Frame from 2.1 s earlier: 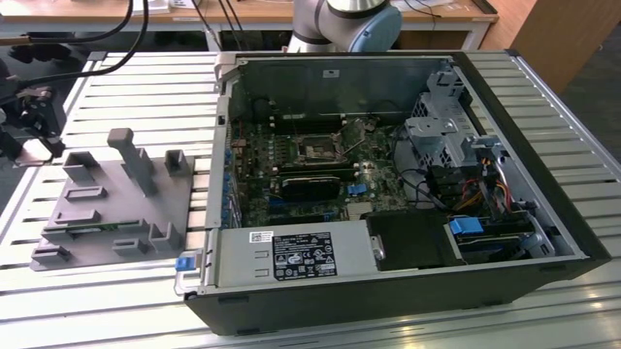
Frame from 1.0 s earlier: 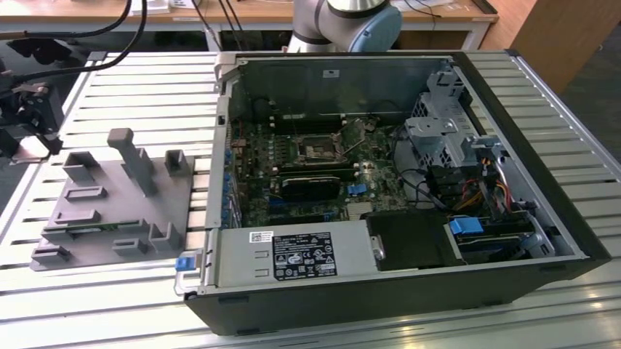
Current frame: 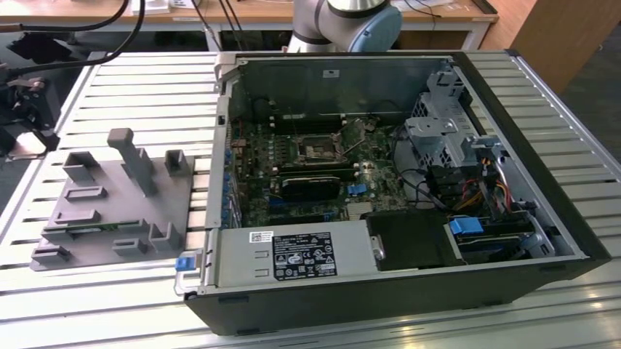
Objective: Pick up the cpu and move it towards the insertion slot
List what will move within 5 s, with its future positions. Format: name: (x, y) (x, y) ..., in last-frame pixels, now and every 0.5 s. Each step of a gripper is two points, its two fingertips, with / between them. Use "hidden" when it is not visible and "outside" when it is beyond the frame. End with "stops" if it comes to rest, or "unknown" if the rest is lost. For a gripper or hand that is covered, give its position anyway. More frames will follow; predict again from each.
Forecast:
square silver CPU: (27, 145) (25, 144) (23, 142) (21, 139) (19, 137) (17, 135) (15, 132) (13, 129) (12, 125) (10, 122) (8, 118)
gripper: (50, 146)/(14, 148) (49, 144)/(12, 146) (48, 142)/(11, 144) (46, 140)/(8, 142) (44, 137)/(6, 140) (41, 134)/(3, 137) (41, 132)/(2, 135) (43, 131)/(4, 134) (41, 128)/(2, 130) (36, 121)/outside (33, 117)/outside

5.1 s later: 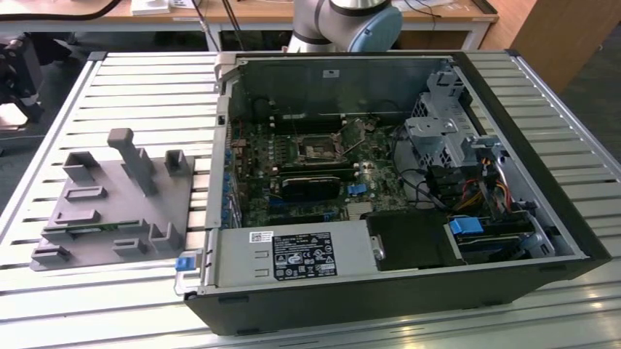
square silver CPU: (8, 117) (6, 115) (6, 113) (9, 112) (12, 112) (16, 111) (19, 111) (25, 110) (30, 110) (34, 110) (39, 109)
gripper: (33, 117)/outside (31, 114)/outside (31, 112)/outside (34, 112)/outside (38, 112)/outside (39, 110)/outside (44, 110)/(3, 112) (51, 110)/(10, 112) (56, 109)/(15, 112) (60, 109)/(19, 111) (65, 109)/(24, 111)

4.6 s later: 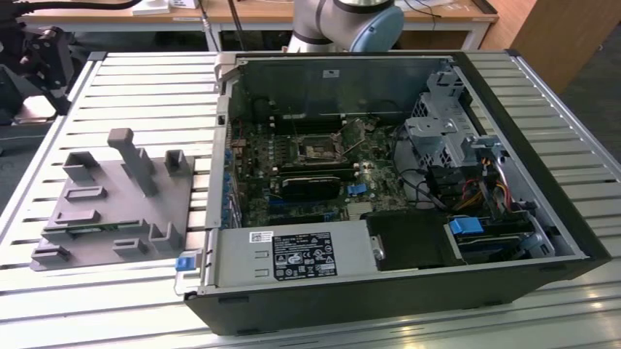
square silver CPU: (35, 110) (40, 109) (45, 109) (49, 109) (54, 109) (59, 108) (64, 108) (69, 108) (75, 108) (80, 107) (86, 107)
gripper: (61, 109)/(20, 111) (66, 109)/(25, 111) (70, 109)/(30, 111) (74, 109)/(34, 111) (79, 108)/(39, 111) (83, 108)/(43, 110) (88, 108)/(48, 110) (92, 108)/(53, 110) (98, 108)/(58, 110) (103, 107)/(64, 110) (109, 107)/(70, 109)

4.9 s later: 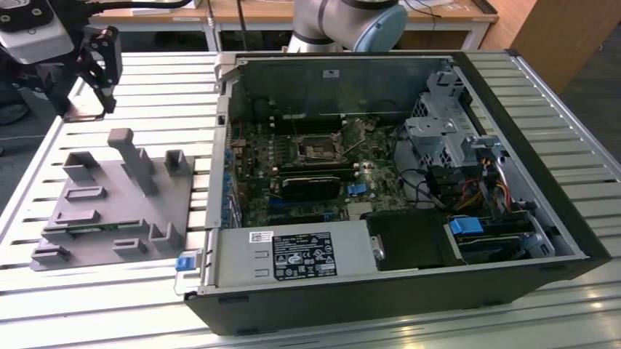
square silver CPU: (84, 107) (90, 107) (96, 107) (102, 107) (108, 106) (115, 106) (120, 105) (121, 104) (128, 104) (135, 104) (142, 103)
gripper: (108, 107)/(69, 109) (113, 107)/(74, 109) (119, 107)/(80, 109) (125, 107)/(87, 109) (132, 106)/(94, 108) (139, 106)/(101, 108) (142, 105)/(104, 107) (144, 103)/(105, 106) (151, 103)/(113, 105) (158, 103)/(120, 105) (163, 103)/(126, 105)

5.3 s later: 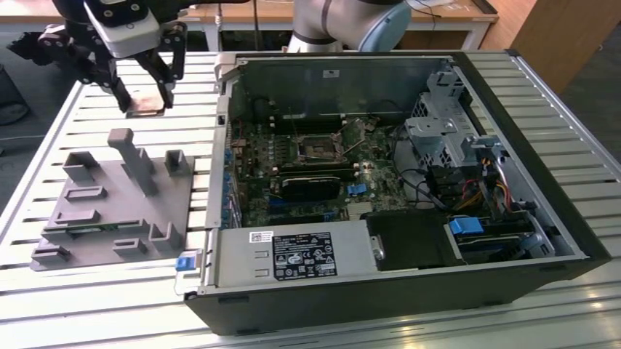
square silver CPU: (146, 103) (152, 103) (158, 103) (164, 103) (172, 102) (178, 102) (184, 101) (190, 101) (196, 101) (202, 101) (208, 101)
gripper: (167, 103)/(130, 105) (174, 103)/(136, 104) (180, 102)/(143, 104) (186, 102)/(149, 104) (193, 102)/(156, 104) (200, 102)/(163, 104) (205, 102)/(169, 103) (211, 101)/(175, 103) (216, 101)/(180, 103) (222, 101)/(186, 103) (228, 101)/(192, 103)

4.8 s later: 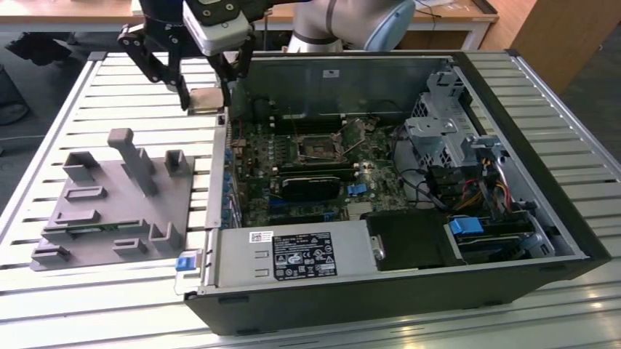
square silver CPU: (206, 101) (211, 100) (217, 100) (222, 100) (227, 100) (232, 100) (237, 99) (242, 99) (252, 99) (259, 99) (264, 98)
gripper: (226, 101)/(190, 103) (231, 101)/(195, 103) (236, 101)/(201, 102) (241, 100)/(206, 102) (246, 100)/(211, 102) (251, 100)/(216, 102) (255, 100)/(220, 102) (261, 100)/(226, 102) (271, 100)/(237, 101) (277, 99)/(242, 101) (282, 99)/(248, 101)

